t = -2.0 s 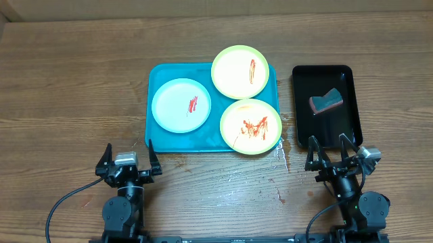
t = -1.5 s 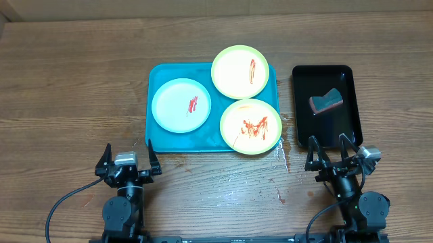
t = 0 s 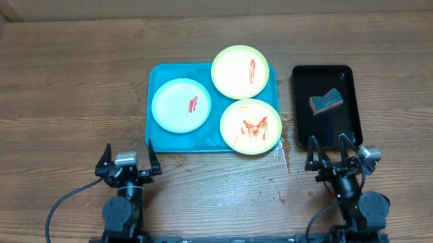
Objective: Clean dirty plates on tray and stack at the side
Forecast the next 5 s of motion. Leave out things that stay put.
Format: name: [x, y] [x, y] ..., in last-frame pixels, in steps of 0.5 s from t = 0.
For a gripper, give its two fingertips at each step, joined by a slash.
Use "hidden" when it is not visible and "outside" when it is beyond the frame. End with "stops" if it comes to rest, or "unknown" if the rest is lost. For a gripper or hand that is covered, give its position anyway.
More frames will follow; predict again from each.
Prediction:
robot's left gripper: [111, 145]/[148, 140] [111, 145]/[148, 140] [111, 145]/[148, 140] [111, 145]/[148, 140] [110, 143]/[149, 141] [110, 131]/[152, 132] [118, 113]/[158, 115] [132, 100]/[168, 101] [120, 94]/[157, 86] [114, 95]/[151, 87] [113, 96]/[150, 87]
robot's right gripper: [310, 138]/[340, 135] [310, 138]/[340, 135] [310, 138]/[340, 135] [311, 138]/[340, 135] [309, 139]/[341, 135] [317, 121]/[352, 119] [322, 84]/[358, 90] [310, 77]/[343, 84] [325, 89]/[350, 107] [325, 89]/[337, 101] [326, 96]/[335, 105]

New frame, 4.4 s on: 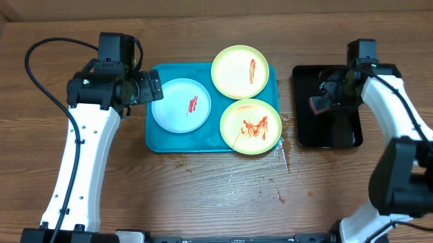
green and pink sponge: [326, 101] [326, 101] [325, 102] [325, 105] [325, 88] [286, 70] [232, 73] [229, 73] [219, 76] [216, 76] [199, 104]
robot's left gripper: [115, 95]/[152, 86] [113, 95]/[150, 87] [113, 97]/[150, 89] [115, 97]/[149, 89] [131, 99]/[161, 93] [128, 105]/[155, 97] [146, 114]/[162, 109] [153, 115]/[163, 113] [157, 111]/[161, 110] [160, 115]/[160, 115] [161, 119]/[161, 118]
robot's right gripper: [325, 91]/[339, 104] [327, 92]/[337, 102] [324, 101]/[330, 107] [327, 108]/[327, 108] [328, 85]/[328, 85] [280, 71]/[280, 71] [233, 75]/[233, 75] [233, 72]/[233, 72] [219, 78]/[220, 78] [217, 77]/[217, 77] [202, 104]/[202, 104]

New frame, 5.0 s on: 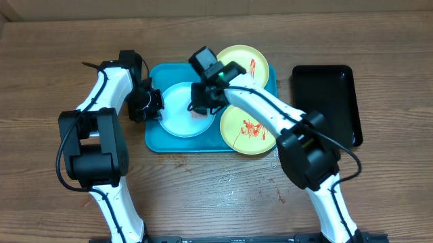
light blue plate: [187, 109] [188, 109] [188, 109] [189, 110] [190, 113] [191, 123] [192, 117] stops
green and pink sponge: [199, 104] [201, 110] [194, 116] [194, 118] [204, 108] [192, 128] [205, 112] [194, 124] [192, 122] [199, 107] [199, 106]
robot's left gripper: [161, 119]/[161, 118] [162, 118]/[162, 118] [162, 119]/[162, 119] [163, 119]/[163, 119] [165, 124]/[165, 124] [164, 129]/[164, 129] [166, 125]/[166, 125] stops
robot's right gripper: [202, 104]/[202, 104] [204, 108]/[205, 108] [189, 123]/[189, 123] [208, 107]/[208, 107] [201, 110]/[201, 110] [192, 126]/[192, 126] [216, 104]/[216, 104] [185, 119]/[185, 119] [200, 124]/[200, 124] [203, 98]/[203, 98] [196, 114]/[196, 114]

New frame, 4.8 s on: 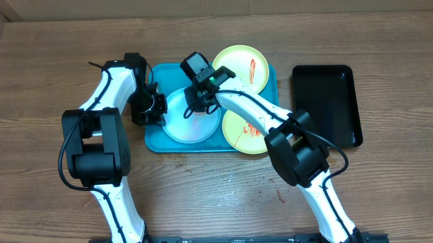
light blue plate: [191, 115] [192, 115] [192, 115] [191, 115] [177, 101] [175, 106] [170, 93] [169, 85] [175, 89] [165, 101] [112, 107]
green and pink sponge: [199, 103] [198, 112] [192, 122] [200, 122] [229, 61] [288, 47] [292, 46] stops
robot's left gripper: [164, 124]/[164, 124] [164, 124]/[164, 124] [164, 124]/[164, 124] [163, 123]/[163, 122] [147, 105]/[147, 105] [149, 104]/[149, 104] [150, 90]/[150, 90] [156, 80]/[156, 80] [161, 92]/[161, 92] [136, 102]/[137, 102] [85, 133]/[85, 133]
robot's right gripper: [196, 103]/[196, 103] [202, 117]/[202, 117] [188, 112]/[188, 112] [200, 122]/[200, 122] [234, 58]/[234, 58] [291, 48]/[291, 48] [297, 47]/[297, 47] stops

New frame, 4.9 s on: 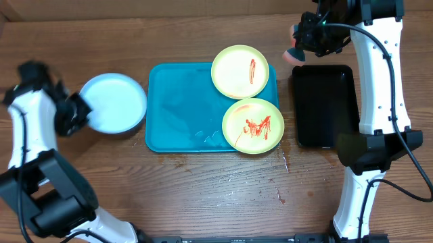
light blue plate: [113, 103] [108, 119] [109, 120] stops
heavily stained yellow plate: [253, 126] [253, 126] [253, 126] [253, 126] [253, 126] [253, 126] [247, 124] [232, 122] [216, 119] [205, 126] [207, 122]
green and pink sponge: [294, 46] [294, 46] [294, 46] [294, 46] [294, 46] [294, 46] [294, 47] [292, 51] [290, 55] [288, 58] [288, 58]
robot's left gripper: [87, 124]/[87, 124] [90, 143]/[90, 143] [88, 149]/[97, 138] [127, 99]/[144, 93] [215, 112]/[232, 115] [216, 126]/[230, 126] [222, 124]/[226, 125] [225, 127]/[225, 127] [199, 121]/[200, 121] [174, 132]/[174, 132] [172, 129]/[183, 128]
robot's right gripper: [297, 47]/[297, 47] [297, 47]/[297, 47] [297, 47]/[297, 47] [297, 47]/[297, 47] [297, 47]/[297, 47] [297, 47]/[297, 47] [297, 47]/[297, 47] [297, 47]/[297, 47] [296, 49]/[296, 50] [290, 58]/[290, 58] [290, 58]/[290, 58]

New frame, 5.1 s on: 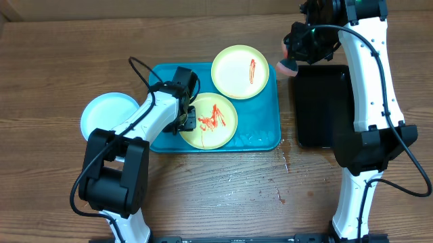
heavily stained yellow plate: [208, 121] [210, 121] [209, 119] [206, 120] [203, 121] [201, 122] stops
green and pink sponge: [288, 58] [288, 58] [271, 64] [228, 98] [215, 115] [212, 115] [201, 124] [206, 128] [209, 112] [196, 129] [206, 123]
robot's left gripper: [172, 126]/[185, 126] [182, 122]/[182, 122] [180, 123]/[180, 123] [177, 128]/[177, 128] [175, 130]/[175, 130] stops
robot's right gripper: [290, 58]/[290, 58] [290, 58]/[290, 58] [276, 62]/[276, 62] [221, 102]/[221, 102] [215, 117]/[215, 117] [214, 116]/[214, 116] [197, 126]/[197, 126] [208, 132]/[208, 132] [212, 107]/[212, 107] [192, 131]/[192, 131] [214, 127]/[214, 127]

